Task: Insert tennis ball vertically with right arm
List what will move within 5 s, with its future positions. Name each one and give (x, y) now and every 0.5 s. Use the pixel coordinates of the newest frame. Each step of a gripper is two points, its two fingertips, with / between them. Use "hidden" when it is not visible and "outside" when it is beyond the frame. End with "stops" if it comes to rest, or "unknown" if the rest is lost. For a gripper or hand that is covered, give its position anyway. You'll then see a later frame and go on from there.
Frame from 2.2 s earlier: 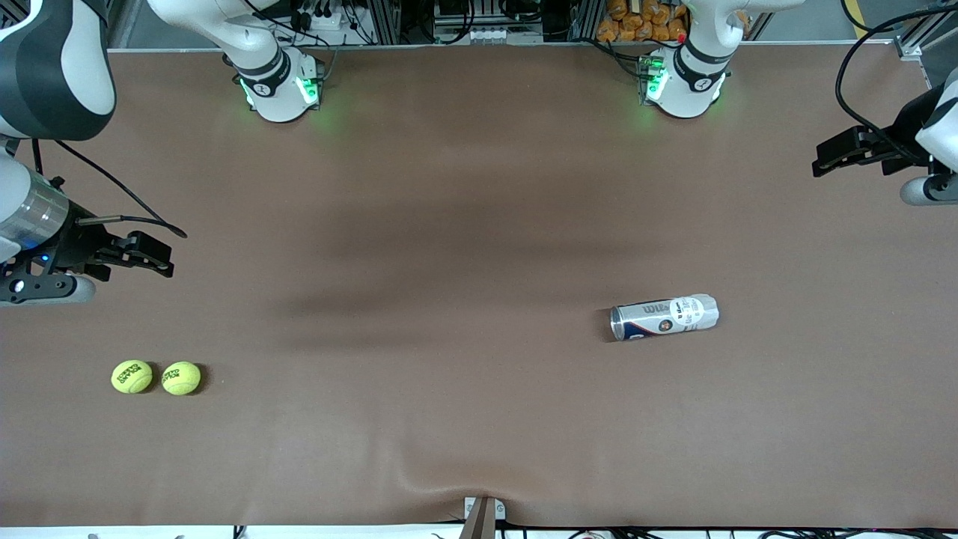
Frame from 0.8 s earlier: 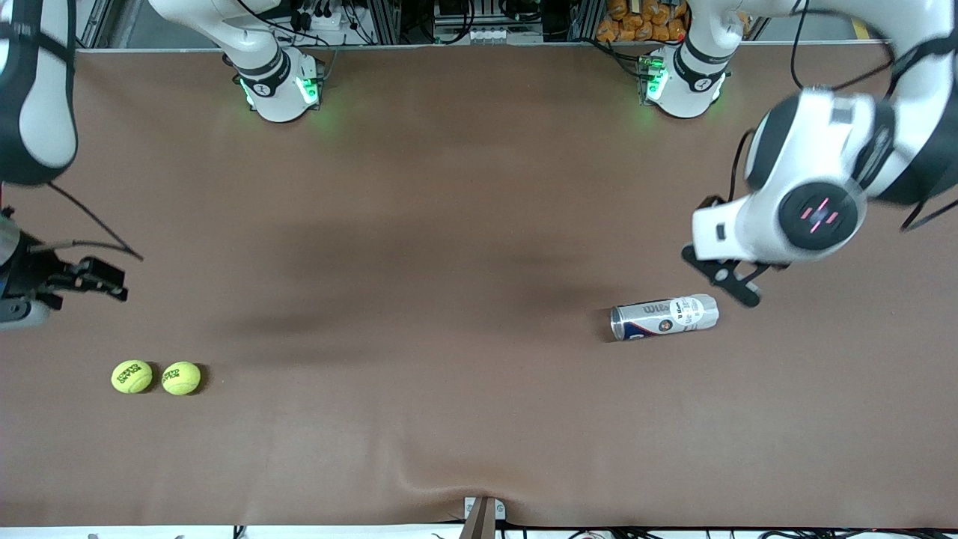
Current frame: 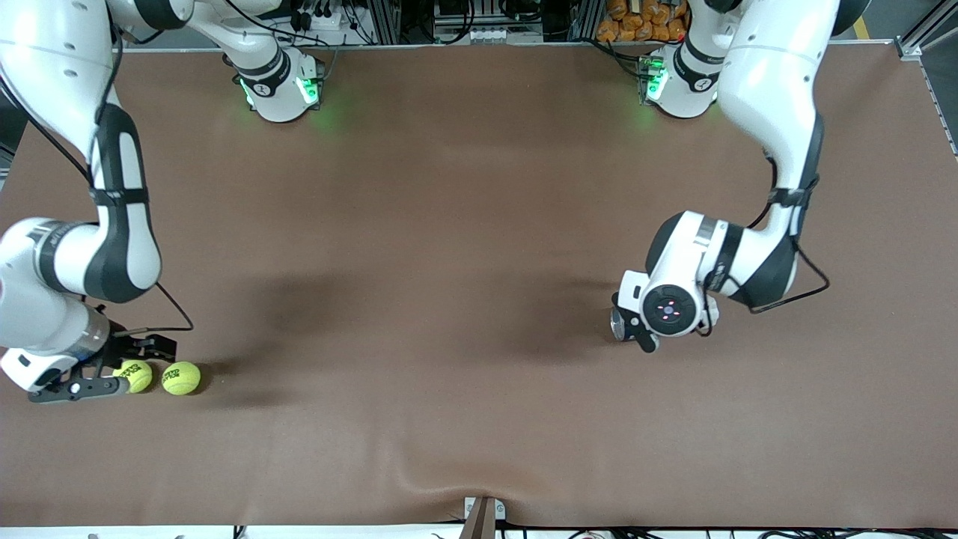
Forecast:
yellow tennis ball: (181, 377) (181, 377) (181, 377) (181, 377) (181, 377) (166, 366) (144, 349) (114, 302) (114, 296) (111, 300) (118, 319)
tennis ball can: (663, 317) hidden (660, 322) (659, 324) (658, 326) (642, 325) (618, 324) (584, 325) (538, 336) (477, 326) (431, 310)
robot's left gripper: (667, 275)/(692, 311) (663, 300)/(681, 339) (654, 307)/(670, 345) (656, 308)/(673, 345) (657, 309)/(673, 342) (658, 313)/(671, 338) (628, 313)/(640, 340) (578, 295)/(594, 323) (522, 311)/(542, 339) (448, 313)/(472, 342) (408, 310)/(429, 332)
robot's right gripper: (121, 363)/(170, 357) (140, 372)/(185, 369) (149, 376)/(193, 374) (159, 374)/(200, 372) (163, 377)/(201, 376) (168, 380)/(197, 378) (140, 359)/(172, 353) (103, 300)/(138, 290) (105, 300)/(140, 290) (103, 304)/(138, 294) (108, 323)/(144, 313)

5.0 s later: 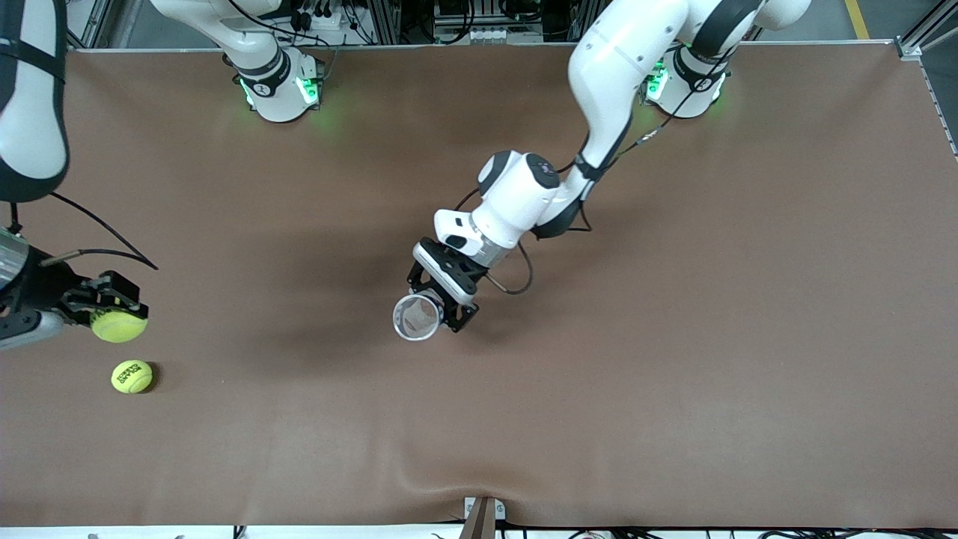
yellow tennis ball: (118, 320) (208, 309) (299, 297) (375, 292) (397, 297) (397, 297) (397, 296) (398, 295) (403, 293) stops
tennis ball can: (428, 308) (422, 302) (415, 296) stops
robot's left gripper: (407, 309)/(427, 331) (395, 298)/(414, 318) (393, 295)/(412, 314) (399, 298)/(417, 316) (399, 297)/(417, 316) (397, 295)/(417, 315) (397, 294)/(419, 316) stops
robot's right gripper: (110, 325)/(146, 314) (193, 322)/(228, 319) (283, 298)/(316, 303) (379, 283)/(411, 292) (385, 289)/(416, 298) (386, 290)/(416, 300) (385, 288)/(415, 298) (385, 287)/(415, 296) (380, 281)/(423, 295) (264, 306)/(312, 311) (107, 357)/(159, 347)

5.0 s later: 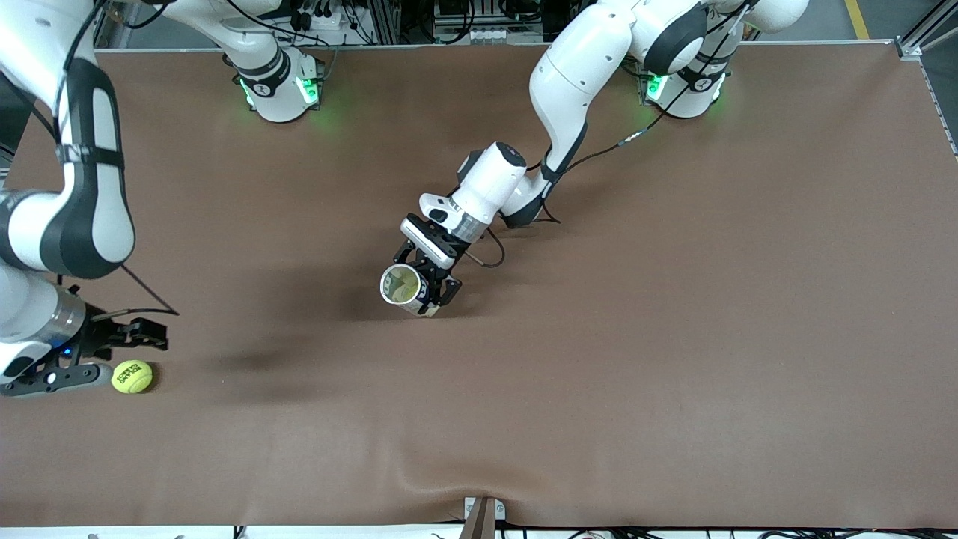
yellow tennis ball: (132, 376) (132, 376) (132, 376) (132, 376) (132, 376) (132, 377) (122, 367) (190, 328) (299, 284) (380, 264) (399, 280)
robot's right gripper: (113, 354)/(164, 345) (81, 386)/(134, 371) (84, 380)/(133, 368) (97, 384)/(144, 372) (102, 386)/(147, 376) (112, 386)/(143, 379) (111, 383)/(142, 373) (155, 337)/(189, 332) (285, 285)/(319, 291) (368, 256)/(400, 266) (382, 276)/(412, 288)

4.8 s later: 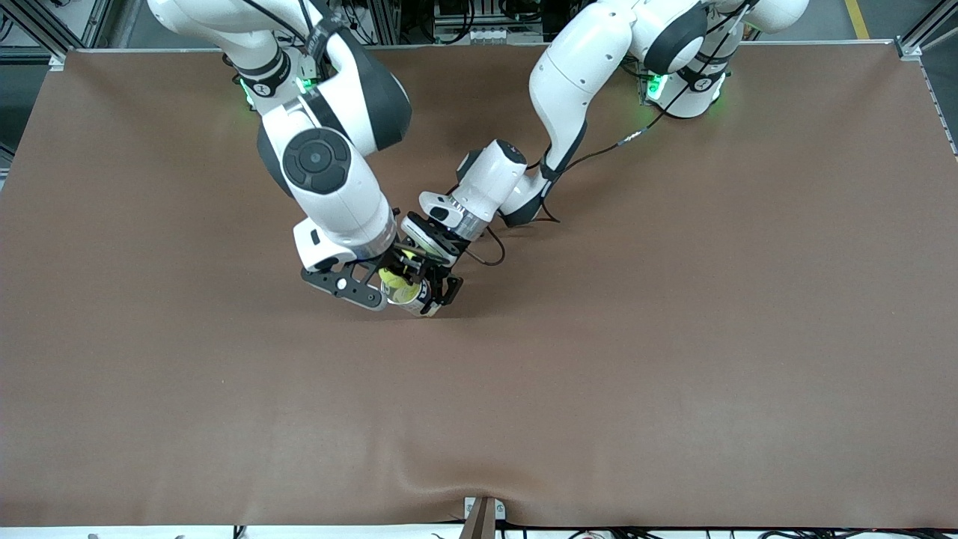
yellow tennis ball: (398, 271) (399, 285) (399, 286) (404, 283) (411, 274) (412, 271) (413, 271) (413, 271) (416, 279) stops
robot's left gripper: (390, 286)/(420, 314) (390, 286)/(420, 314) (389, 286)/(420, 314) (393, 283)/(423, 311) (399, 279)/(429, 307) (406, 274)/(436, 301) (416, 265)/(446, 292) (426, 256)/(456, 283) (427, 256)/(457, 283) (428, 257)/(459, 284) (433, 251)/(465, 280)
robot's right gripper: (380, 267)/(410, 279) (379, 282)/(410, 293) (378, 282)/(410, 294) (368, 281)/(412, 298) (312, 282)/(361, 296) (270, 272)/(321, 285) (344, 267)/(392, 279) (355, 272)/(400, 284) (362, 269)/(407, 281) (291, 276)/(341, 285) (162, 282)/(217, 283)

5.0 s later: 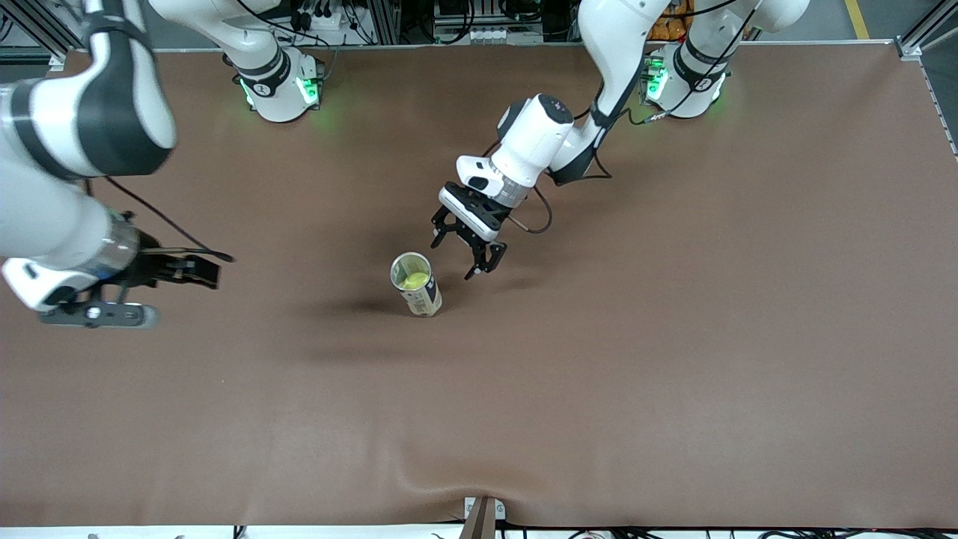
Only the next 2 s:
robot's left gripper: (433, 250)/(465, 279) (449, 239)/(481, 271) (532, 256)/(570, 288) (668, 258)/(718, 279) (767, 241)/(828, 251)
robot's right gripper: (157, 281)/(212, 282) (138, 278)/(194, 275) (131, 268)/(189, 263) (125, 244)/(183, 237) (113, 210)/(171, 205)

